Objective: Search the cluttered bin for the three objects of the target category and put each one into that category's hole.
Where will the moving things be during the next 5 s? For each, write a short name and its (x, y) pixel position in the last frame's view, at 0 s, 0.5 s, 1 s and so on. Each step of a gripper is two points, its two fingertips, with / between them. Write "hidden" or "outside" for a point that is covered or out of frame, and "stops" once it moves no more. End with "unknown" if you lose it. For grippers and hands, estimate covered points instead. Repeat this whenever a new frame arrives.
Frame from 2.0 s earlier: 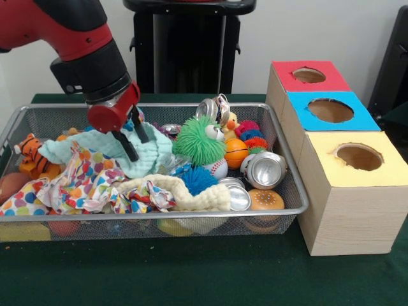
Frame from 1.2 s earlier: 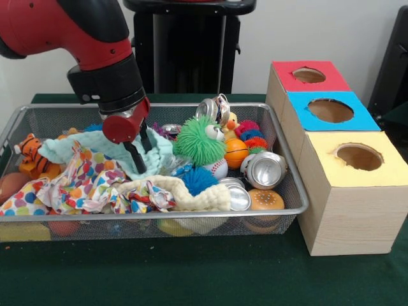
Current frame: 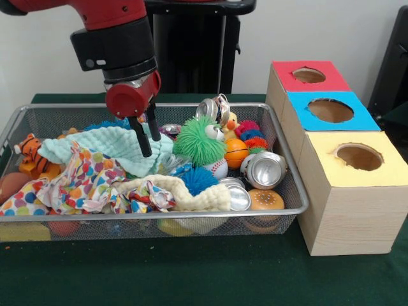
gripper: (158, 143)/(152, 155) (157, 138)/(151, 150) (152, 139)/(145, 151) (147, 139)/(141, 151) (148, 139)/(142, 151) (154, 141)/(149, 154) (156, 143)/(150, 156) (166, 143)/(162, 156) (180, 142)/(177, 156) (168, 143)/(163, 156) (162, 145)/(155, 158)

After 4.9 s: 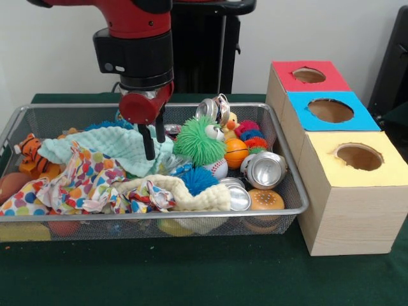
gripper: (161, 145)/(155, 158) (169, 150)/(163, 163) (168, 156)/(161, 168) (147, 169)/(137, 180) (165, 173)/(157, 184) (169, 174)/(162, 185) (161, 166)/(152, 177) (162, 160)/(154, 171) (161, 160)/(153, 170) (162, 160)/(155, 170) (172, 161)/(165, 171)

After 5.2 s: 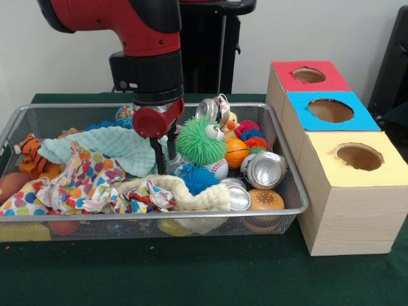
crushed clear plastic bottle: (174, 166) (176, 168) (176, 170) (177, 172) (174, 171) (174, 150) (172, 133) (168, 117) (164, 110) (163, 92) (163, 81)
cream cloth: (182, 198) (183, 200) (183, 201) (183, 202) (182, 202) (181, 193) (178, 185) (176, 178) (173, 173) (169, 160) (168, 152)
mint green cloth: (113, 149) (113, 149) (113, 150) (113, 150) (112, 150) (111, 146) (108, 143) (106, 141) stops
gripper: (173, 161)/(166, 172) (177, 168)/(171, 179) (179, 179)/(172, 189) (178, 183)/(174, 189) (176, 183)/(171, 189) (173, 160)/(168, 166) (173, 132)/(169, 138) (166, 124)/(161, 130) (161, 118)/(155, 123) (159, 98)/(153, 103) (156, 89)/(150, 94)

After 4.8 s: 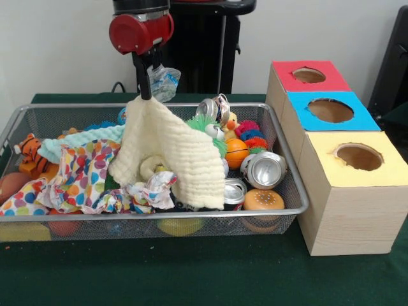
crushed clear plastic bottle: (163, 84) (163, 79) (163, 72) (172, 68) (189, 68) (207, 72) (221, 76) (227, 76) (227, 72) (223, 57) (220, 54)
cream cloth: (168, 154) (167, 150) (167, 145) (169, 141) (185, 140) (194, 139) (201, 142) (205, 142) (204, 141) (203, 132) (201, 129)
mint green cloth: (103, 142) (103, 142) (103, 142) (104, 143) (105, 143) (108, 142) (110, 142) stops
gripper: (158, 93)/(151, 97) (157, 87)/(150, 92) (157, 81)/(150, 85) (162, 75)/(155, 79) (185, 77)/(179, 81) (204, 80)/(200, 86) (221, 85)/(217, 91) (228, 86)/(225, 91) (227, 83)/(224, 89) (223, 67)/(219, 73) (218, 64)/(214, 70)

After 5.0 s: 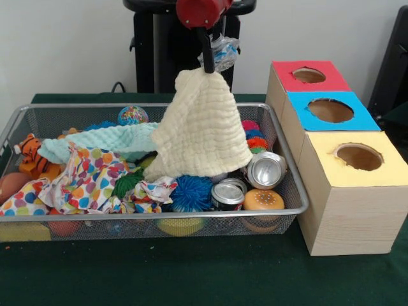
crushed clear plastic bottle: (220, 54) (221, 54) (228, 58) (232, 61) (226, 63) (246, 63) (259, 61) (263, 65) (270, 73) (280, 78) (286, 78)
cream cloth: (201, 129) (200, 131) (204, 135) (207, 137) (201, 139) (218, 137) (231, 138) (234, 142) (238, 149) (247, 152) (251, 153)
mint green cloth: (112, 142) (112, 143) (114, 144) (115, 144) (115, 145) (116, 145) (119, 146) (119, 146) (120, 147) stops
gripper: (218, 64)/(214, 70) (217, 62)/(213, 68) (224, 69)/(219, 75) (228, 71)/(222, 77) (222, 74)/(215, 80) (243, 74)/(238, 80) (254, 72)/(249, 77) (257, 77)/(252, 81) (264, 84)/(260, 89) (275, 89)/(270, 94) (280, 89)/(274, 93)

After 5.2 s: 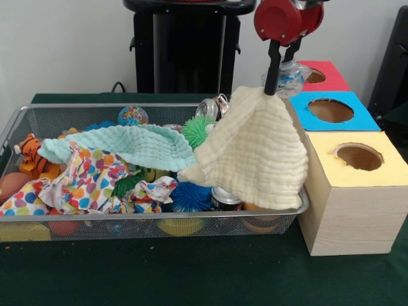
crushed clear plastic bottle: (288, 78) (291, 78) (293, 71) (300, 65) (307, 64) (283, 72) (262, 80) (272, 80) (290, 80) (298, 79) (297, 84)
cream cloth: (252, 152) (255, 152) (257, 145) (264, 139) (270, 136) (250, 141) (228, 146) (238, 146) (254, 146) (262, 147) (260, 150)
gripper: (281, 89)/(275, 93) (284, 88)/(278, 93) (285, 80)/(278, 84) (294, 73)/(289, 77) (302, 72)/(297, 75) (272, 82)/(265, 84) (249, 88)/(241, 90) (263, 88)/(255, 91) (293, 88)/(288, 90) (294, 87)/(289, 89) (288, 92)/(282, 95)

